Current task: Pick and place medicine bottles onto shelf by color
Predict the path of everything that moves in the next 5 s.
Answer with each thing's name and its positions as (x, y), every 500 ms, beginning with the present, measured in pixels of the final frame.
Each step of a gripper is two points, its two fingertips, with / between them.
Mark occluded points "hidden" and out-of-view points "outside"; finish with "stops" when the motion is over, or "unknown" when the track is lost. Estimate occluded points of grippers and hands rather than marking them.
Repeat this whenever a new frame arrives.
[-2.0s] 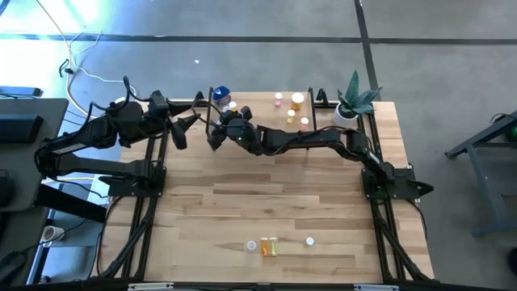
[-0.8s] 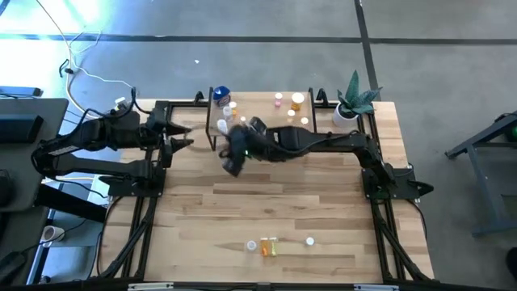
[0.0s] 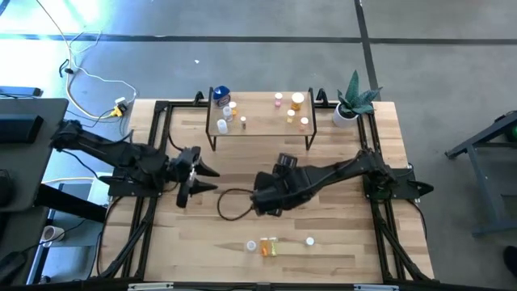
robot's left gripper: (220, 176)/(218, 187) (228, 184)/(226, 196) (233, 187)/(231, 199) (229, 189)/(228, 200) (227, 195)/(226, 205) (227, 195)/(226, 205) (227, 195)/(226, 205) (227, 195)/(226, 205) (227, 195)/(226, 205) (228, 184)/(228, 194) (223, 153)/(225, 162)
robot's right gripper: (270, 185)/(274, 173) (298, 196)/(303, 185) (321, 212)/(325, 200) (326, 229)/(328, 217) (318, 246)/(317, 233) (312, 250)/(312, 237) (309, 248)/(308, 236) (308, 246)/(307, 236) (307, 244)/(307, 237) (295, 239)/(295, 233) (276, 216)/(277, 210)

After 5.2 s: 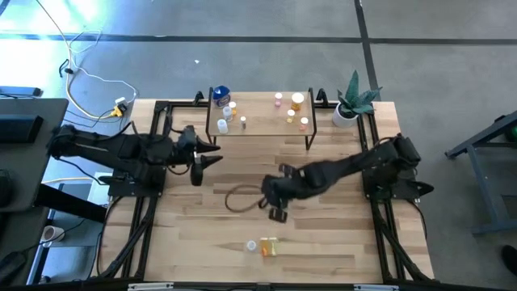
robot's left gripper: (221, 149)/(223, 157) (221, 145)/(223, 154) (220, 137)/(223, 144) (219, 132)/(222, 139) (219, 132)/(222, 139) (219, 132)/(222, 139) (219, 132)/(222, 139) (220, 135)/(223, 143) (221, 139)/(224, 149) (222, 144)/(224, 154) (232, 177)/(231, 189)
robot's right gripper: (269, 199)/(270, 194) (262, 153)/(264, 148) (271, 115)/(273, 109) (273, 113)/(275, 108) (275, 122)/(276, 117) (275, 127)/(276, 122) (275, 126)/(276, 120) (273, 125)/(275, 116) (270, 115)/(272, 105) (268, 113)/(272, 103) (265, 118)/(270, 108)

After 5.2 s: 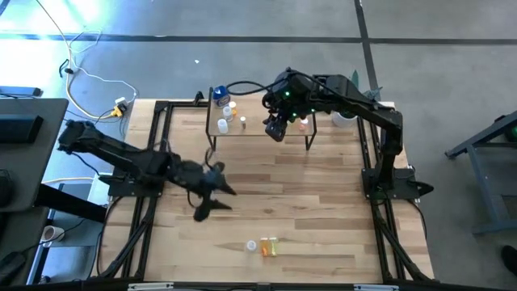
white medicine bottle: (251, 246) (251, 246) (251, 246) (251, 246) (251, 246) (251, 246) (251, 245) (254, 234) (254, 191) (247, 142) (240, 93)
robot's left gripper: (236, 195)/(232, 208) (246, 219)/(241, 233) (247, 232)/(243, 246) (253, 235)/(247, 251) (255, 238)/(249, 253) (257, 239)/(252, 254) (256, 243)/(253, 251) (262, 231)/(259, 240) (262, 189)/(261, 197) (249, 124)/(251, 132) (237, 77)/(241, 84)
robot's right gripper: (264, 122)/(269, 112) (262, 133)/(267, 123) (261, 138)/(266, 128) (261, 141)/(266, 131) (261, 141)/(266, 130) (263, 139)/(268, 129) (264, 139)/(269, 129) (265, 133)/(272, 123) (272, 107)/(281, 99) (281, 88)/(290, 81) (285, 82)/(295, 75)

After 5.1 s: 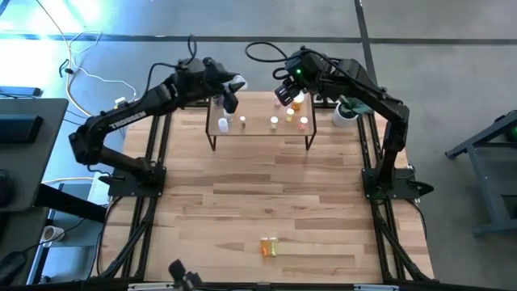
white medicine bottle: (238, 83) (252, 93) (257, 100) hidden hidden hidden hidden hidden (255, 103) stops
robot's left gripper: (240, 76)/(244, 83) (255, 88)/(259, 94) (259, 97)/(263, 103) (255, 97)/(259, 103) (255, 97)/(259, 103) (254, 92)/(260, 101) (241, 78)/(247, 87) (226, 98)/(231, 108) (221, 130)/(225, 139) (219, 151)/(221, 161) (218, 157)/(220, 168)
robot's right gripper: (286, 81)/(295, 74) (288, 79)/(297, 72) (288, 79)/(297, 71) (288, 79)/(297, 72) (288, 79)/(297, 72) (288, 79)/(297, 72) (285, 84)/(293, 76) (279, 115)/(286, 107) (276, 159)/(283, 151) (277, 198)/(286, 193) (278, 233)/(288, 229)

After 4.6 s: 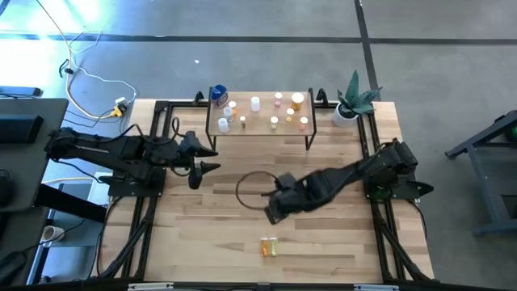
slim yellow-green bottle with white cap: (273, 247) (273, 247) hidden hidden hidden hidden hidden hidden hidden (232, 190) (224, 163)
robot's left gripper: (219, 154)/(221, 165) (218, 158)/(220, 169) (217, 159)/(220, 170) (217, 159)/(220, 170) (217, 159)/(220, 170) (217, 159)/(220, 170) (217, 159)/(220, 170) (215, 167)/(216, 178) (214, 177)/(213, 188) (215, 177)/(214, 188) (220, 167)/(219, 178)
robot's right gripper: (277, 208)/(287, 202) (276, 238)/(285, 235) (261, 253)/(269, 250) (265, 248)/(274, 244) (267, 249)/(276, 245) (273, 248)/(282, 244) (279, 246)/(284, 244) (274, 243)/(278, 241) (257, 222)/(261, 220) (229, 197)/(232, 194) (224, 171)/(227, 167)

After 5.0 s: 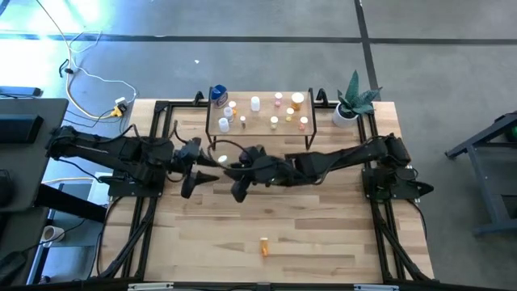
slim yellow-green bottle with white cap: (224, 163) (226, 142) (225, 133) (225, 128) (225, 124) (225, 123) (225, 124) (233, 131) (240, 130) stops
robot's left gripper: (220, 167)/(219, 178) (225, 139)/(225, 151) (230, 126)/(231, 137) (230, 120)/(232, 129) (230, 120)/(231, 125) (230, 120)/(231, 125) (229, 119)/(230, 124) (234, 127)/(236, 133) (243, 127)/(245, 133) (245, 123)/(247, 129) (245, 123)/(247, 128)
robot's right gripper: (224, 171)/(227, 167) (227, 151)/(229, 147) (226, 140)/(228, 136) (225, 134)/(227, 129) (225, 128)/(228, 124) (225, 128)/(228, 123) (240, 129)/(244, 119) (237, 118)/(239, 106) (237, 130)/(237, 118) stops

